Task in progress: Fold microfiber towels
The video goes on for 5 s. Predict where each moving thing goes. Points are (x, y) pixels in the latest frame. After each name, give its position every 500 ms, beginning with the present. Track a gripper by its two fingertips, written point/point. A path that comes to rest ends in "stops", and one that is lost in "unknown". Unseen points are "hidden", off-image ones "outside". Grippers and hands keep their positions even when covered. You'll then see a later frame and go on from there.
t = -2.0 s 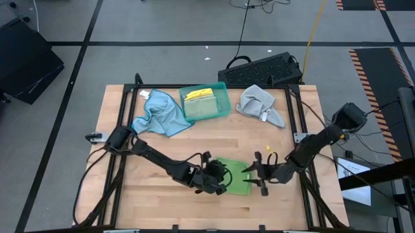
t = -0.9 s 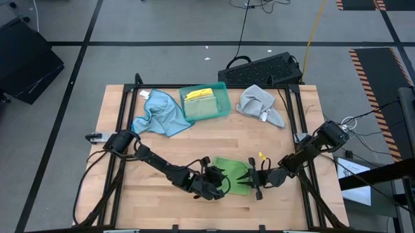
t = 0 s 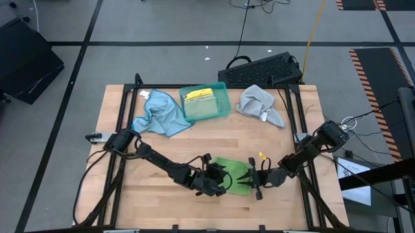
robot's left gripper: (226, 167)/(228, 172) (225, 169)/(225, 169) (219, 165)/(220, 165) (220, 165)/(220, 165) (222, 167)/(222, 167) (219, 181)/(219, 182) (213, 186)/(214, 190) (211, 182)/(213, 193) (207, 178)/(208, 189) stops
robot's right gripper: (237, 183)/(237, 180) (235, 182)/(235, 180) (229, 184)/(228, 183) (227, 181)/(227, 181) (227, 181)/(227, 181) (227, 181)/(227, 181) (227, 182)/(227, 182) (227, 182)/(227, 182) (227, 182)/(227, 182) (230, 189)/(229, 184) (234, 186)/(233, 180)

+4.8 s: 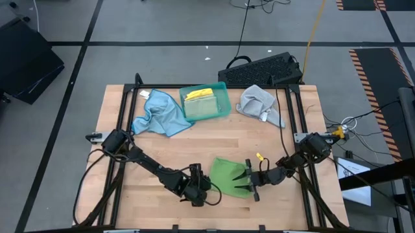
robot's left gripper: (206, 178)/(206, 188) (204, 180)/(205, 191) (213, 184)/(213, 196) (212, 182)/(212, 193) (211, 181)/(211, 192) (210, 180)/(210, 189) (211, 184)/(211, 187) (212, 183)/(212, 184) (207, 178)/(207, 179) (207, 176)/(207, 179) (207, 173)/(209, 180)
robot's right gripper: (234, 187)/(232, 181) (238, 187)/(237, 181) (240, 186)/(239, 181) (241, 187)/(239, 181) (241, 188)/(240, 182) (242, 189)/(241, 183) (242, 190)/(240, 184) (232, 200)/(230, 194) (236, 198)/(235, 192) (234, 183)/(233, 178) (228, 175)/(227, 168)

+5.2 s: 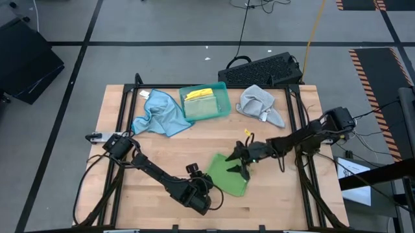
green microfiber towel: (228, 175) (228, 175) (228, 175) (229, 176) (234, 175) (239, 175) (244, 175) (244, 175) (244, 174) (242, 177) (235, 185)
robot's left gripper: (206, 173)/(209, 180) (207, 172)/(209, 179) (207, 172)/(210, 179) (205, 171)/(208, 178) (204, 174)/(209, 180) (202, 166)/(212, 173) (216, 158)/(226, 171) (220, 158)/(227, 171) (226, 163)/(231, 176) (226, 161)/(229, 167) (230, 175)/(230, 176)
robot's right gripper: (226, 170)/(225, 161) (217, 159)/(219, 148) (215, 162)/(217, 152) (218, 163)/(218, 162) (224, 159)/(224, 159) (238, 163)/(238, 163) (244, 164)/(243, 164) (244, 164)/(244, 163) (243, 161)/(243, 161) (243, 161)/(243, 161) (244, 166)/(243, 165)

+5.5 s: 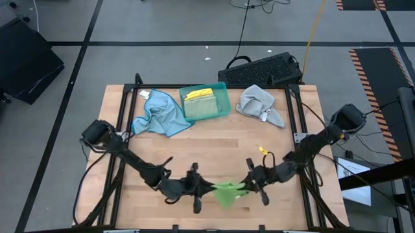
green microfiber towel: (229, 193) (228, 170) (231, 162) (233, 154) (233, 154) (233, 154) (233, 154) (233, 152) (233, 150) (238, 172) (242, 181)
robot's left gripper: (219, 186)/(219, 187) (219, 156)/(220, 156) (221, 148)/(221, 148) (222, 138)/(222, 139) (223, 144)/(223, 144) (222, 142)/(223, 143) (211, 140)/(216, 147) (221, 136)/(226, 145) (227, 136)/(227, 136) (227, 159)/(227, 160) (227, 170)/(227, 170)
robot's right gripper: (236, 189)/(236, 188) (230, 163)/(230, 162) (235, 149)/(235, 148) (237, 144)/(237, 144) (240, 146)/(240, 145) (240, 147)/(240, 146) (240, 147)/(240, 146) (240, 147)/(240, 146) (240, 144)/(240, 143) (240, 155)/(240, 155) (242, 170)/(242, 169)

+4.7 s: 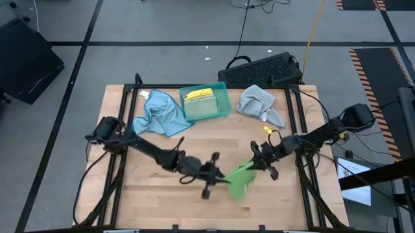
green microfiber towel: (239, 181) (240, 174) (240, 176) (241, 179) (243, 181) (243, 178) (244, 174) (245, 173) (247, 174) stops
robot's left gripper: (231, 181)/(231, 182) (224, 162)/(224, 163) (225, 169)/(225, 169) (227, 178)/(228, 179) (227, 181)/(227, 181) (230, 151)/(230, 151) (230, 165)/(230, 166) (232, 172)/(232, 173) (232, 175)/(232, 181) (233, 164)/(235, 171) (236, 170)/(236, 173)
robot's right gripper: (245, 168)/(244, 167) (242, 161)/(241, 160) (242, 163)/(242, 162) (246, 174)/(246, 174) (246, 177)/(246, 176) (244, 153)/(244, 152) (248, 159)/(248, 159) (251, 167)/(251, 167) (254, 171)/(252, 166) (261, 182)/(255, 172) (263, 182)/(256, 173)

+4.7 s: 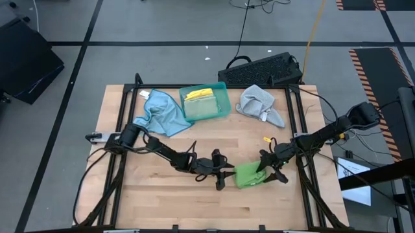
green microfiber towel: (250, 175) (250, 175) (250, 175) (250, 175) (250, 175) (251, 176) (250, 176) (251, 176) (251, 176) (249, 172) (241, 152)
robot's left gripper: (234, 168)/(236, 174) (241, 168)/(242, 170) (242, 180)/(242, 182) (246, 178)/(246, 180) (244, 173)/(244, 174) (239, 159)/(244, 168) (233, 164)/(239, 171) (234, 170)/(240, 175) (239, 174)/(241, 177) (237, 172)/(237, 173) (234, 155)/(234, 155)
robot's right gripper: (263, 183)/(257, 173) (256, 175)/(251, 165) (251, 173)/(250, 168) (250, 177)/(250, 177) (249, 179)/(249, 179) (251, 181)/(251, 181) (252, 181)/(252, 180) (252, 181)/(252, 181) (251, 180)/(251, 180) (252, 181)/(251, 179) (251, 174)/(248, 162)

